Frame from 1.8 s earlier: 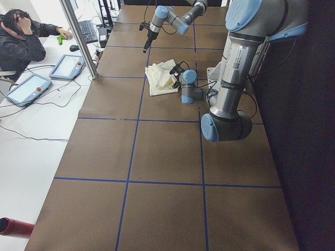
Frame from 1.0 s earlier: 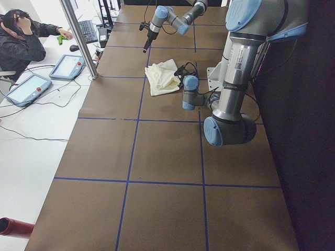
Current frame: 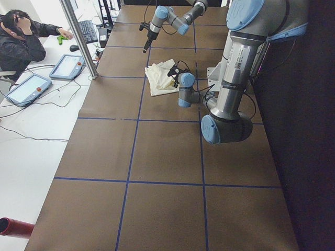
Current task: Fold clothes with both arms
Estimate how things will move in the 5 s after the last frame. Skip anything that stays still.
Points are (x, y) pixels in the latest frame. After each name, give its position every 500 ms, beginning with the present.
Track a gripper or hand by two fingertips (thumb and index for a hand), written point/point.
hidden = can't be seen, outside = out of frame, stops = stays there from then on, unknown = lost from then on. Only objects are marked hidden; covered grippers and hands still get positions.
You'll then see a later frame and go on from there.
hand on the left: (17, 22)/(16, 17) (17, 22)/(17, 17) (17, 21)/(17, 16) (17, 20)/(18, 15) (16, 20)/(17, 14) (12, 21)/(13, 16) (20, 23)/(22, 18) (27, 24)/(31, 21) (33, 26)/(37, 23) stops
robot's left gripper: (175, 82)/(182, 73) (175, 82)/(181, 72) (180, 80)/(183, 74) (182, 80)/(183, 80) (184, 86)/(184, 86) (178, 90)/(182, 85) (170, 89)/(175, 78) (159, 85)/(162, 76) (155, 90)/(159, 83) (155, 93)/(159, 87) (156, 92)/(159, 87)

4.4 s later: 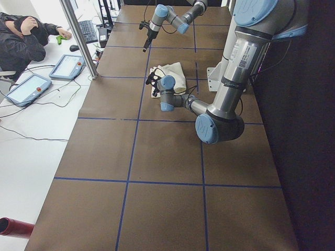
cream folded shirt: (168, 81) (168, 81) (168, 81) (165, 82) (162, 84) (160, 86) stops
hand on the left: (33, 26)/(37, 23) (33, 26)/(37, 23) (34, 26)/(38, 23) (34, 26)/(38, 24) (35, 26)/(39, 24) (31, 25)/(34, 22) (24, 22)/(27, 18) (18, 20)/(19, 15) (13, 21)/(13, 16) (9, 25)/(9, 20) (5, 28)/(5, 24)
robot's left gripper: (155, 93)/(159, 86) (156, 92)/(159, 87) (157, 92)/(160, 88) (157, 89)/(157, 89) (150, 95)/(150, 95) (146, 99)/(146, 99) (137, 100)/(142, 90) (142, 87)/(146, 76) (141, 84)/(148, 74) (116, 103)/(128, 95) (123, 153)/(132, 137)
robot's right gripper: (144, 52)/(147, 47) (144, 52)/(147, 47) (144, 52)/(148, 47) (144, 52)/(148, 47) (144, 52)/(148, 47) (144, 52)/(147, 47) (144, 50)/(147, 45) (143, 37)/(144, 32) (142, 14)/(141, 8) outside outside

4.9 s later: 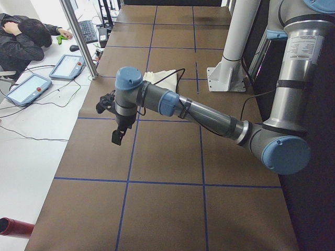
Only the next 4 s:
hand on the left: (5, 28)/(5, 24) (5, 28)/(4, 24) (5, 28)/(5, 23) (6, 27)/(6, 22) (6, 28)/(6, 23) (6, 28)/(6, 24) (6, 28)/(6, 24) (23, 30)/(24, 26) (47, 33)/(49, 30)
robot's left gripper: (120, 147)/(130, 132) (134, 170)/(141, 152) (139, 172)/(145, 154) (140, 175)/(146, 156) stops

